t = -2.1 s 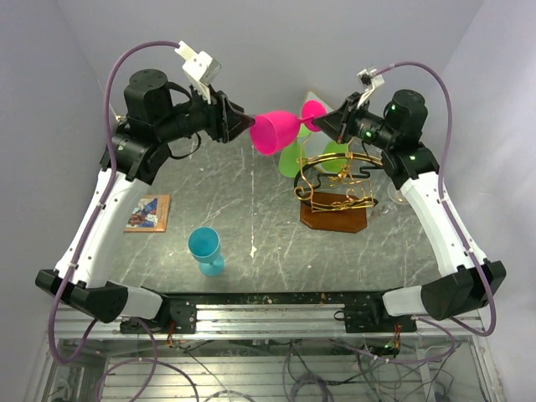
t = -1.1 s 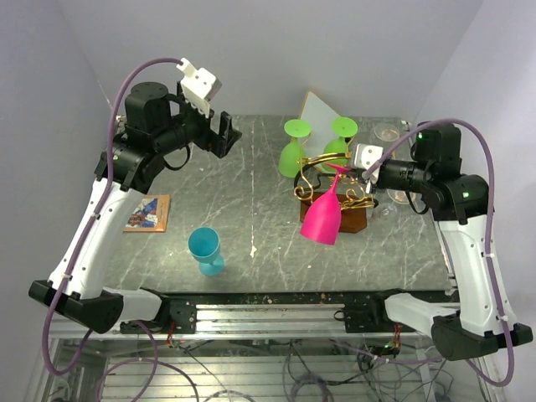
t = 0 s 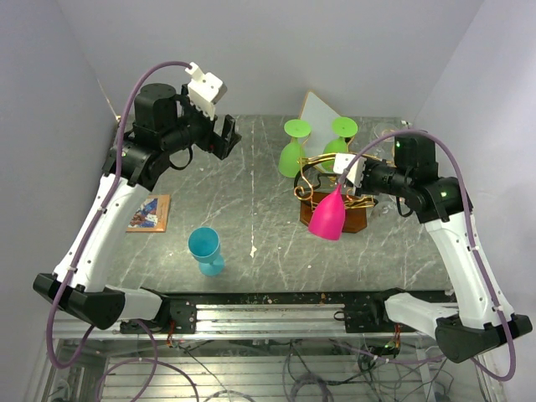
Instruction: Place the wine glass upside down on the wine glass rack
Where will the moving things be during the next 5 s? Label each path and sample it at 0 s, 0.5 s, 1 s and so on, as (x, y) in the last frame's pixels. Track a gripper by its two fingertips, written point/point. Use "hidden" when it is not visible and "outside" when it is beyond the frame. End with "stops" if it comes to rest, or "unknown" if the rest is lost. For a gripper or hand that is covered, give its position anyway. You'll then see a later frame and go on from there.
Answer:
pink wine glass: (330, 211) (332, 212) (336, 211) (341, 211) (345, 212) (349, 216) (349, 221) (347, 223) (343, 223) (340, 219) (340, 215)
robot's right gripper: (346, 174)/(346, 172) (349, 175)/(349, 173) (352, 175)/(353, 173) (358, 174)/(359, 172) (362, 174)/(363, 173) (366, 179)/(367, 177) (365, 185)/(365, 183) (357, 189)/(358, 186) (354, 193)/(355, 188) (355, 198)/(356, 191) (355, 201)/(357, 184)

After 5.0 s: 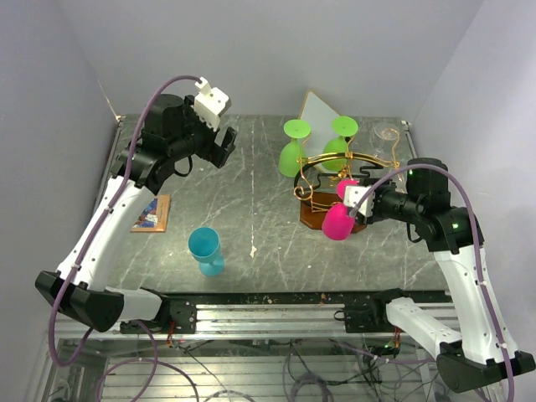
blue wine glass: (206, 250) (206, 250) (206, 250) (206, 250) (207, 251) (209, 252) (225, 226) (246, 187) (262, 146) (267, 136) (267, 138)
robot's left gripper: (210, 125)/(235, 146) (207, 130)/(231, 151) (211, 156)/(228, 182) (202, 204)/(209, 230) (206, 225)/(207, 232) (209, 233)/(209, 233) (220, 211)/(220, 211) (236, 165)/(236, 165) (244, 128)/(244, 128) stops
robot's right gripper: (355, 203)/(357, 184) (354, 212)/(357, 190) (353, 216)/(357, 188) (352, 215)/(358, 182) (352, 216)/(358, 184) (353, 214)/(360, 182) (350, 208)/(357, 174) (333, 203)/(337, 173) (316, 165)/(322, 149) (308, 149)/(313, 142) (307, 144)/(310, 140)

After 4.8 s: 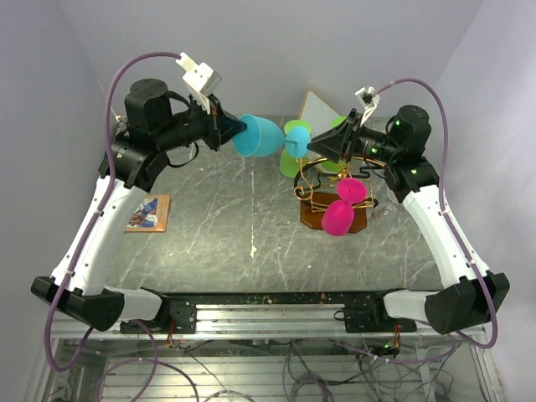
blue wine glass: (267, 137) (268, 138) (269, 140) (277, 144) (285, 146) (287, 182) (282, 205) (274, 211) (274, 207) (282, 205) (288, 206)
robot's left gripper: (247, 125)/(247, 125) (248, 126)/(248, 126) (249, 127)/(249, 127) (251, 133)/(254, 137) (237, 132)/(251, 152) (209, 122)/(232, 149) (200, 119)/(226, 145) stops
robot's right gripper: (308, 145)/(311, 140) (307, 143)/(309, 140) (304, 146)/(305, 144) (312, 135)/(313, 135) (323, 130)/(324, 129) (321, 149)/(322, 148) (308, 170)/(308, 168) (291, 176)/(292, 174) (291, 173)/(291, 171) (297, 170)/(297, 168) (302, 170)/(303, 168)

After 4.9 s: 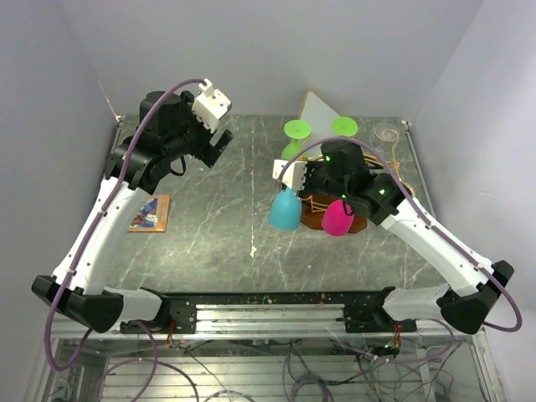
blue wine glass: (286, 206) (293, 208) (298, 210) (304, 213) (308, 217) (308, 221) (307, 222) (306, 223) (307, 224) stops
robot's right gripper: (302, 170)/(302, 168) (307, 170)/(307, 169) (312, 172)/(312, 170) (322, 176)/(322, 174) (325, 181)/(326, 179) (322, 185)/(322, 184) (319, 187)/(319, 185) (319, 187)/(319, 185) (311, 187)/(311, 184) (308, 187)/(308, 185) (307, 196)/(306, 194)

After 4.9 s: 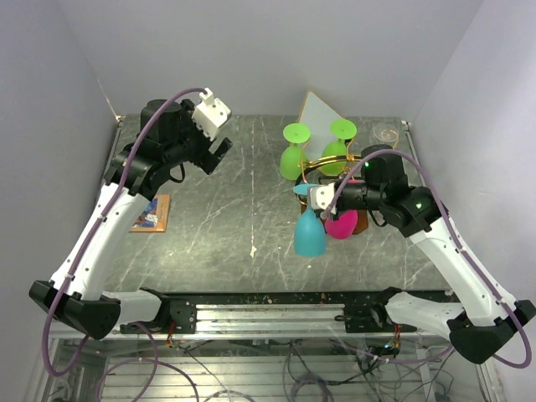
blue wine glass: (309, 227) (302, 224) (296, 219) (294, 211) stops
robot's left gripper: (200, 127)/(224, 152) (203, 130)/(227, 153) (203, 130)/(227, 153) (204, 131)/(227, 154) (203, 131)/(226, 154) (189, 132)/(218, 148) (167, 129)/(201, 136) (155, 137)/(190, 143) (155, 141)/(190, 151) (138, 144)/(175, 150) (138, 146)/(174, 152)
robot's right gripper: (307, 195)/(307, 193) (300, 198)/(300, 196) (300, 205)/(299, 200) (299, 216)/(296, 201) (311, 207)/(313, 176) (360, 141)/(391, 126) (394, 126)/(433, 125) (387, 144)/(425, 136) (396, 165)/(437, 159) (401, 156)/(444, 151) (408, 159)/(450, 156)

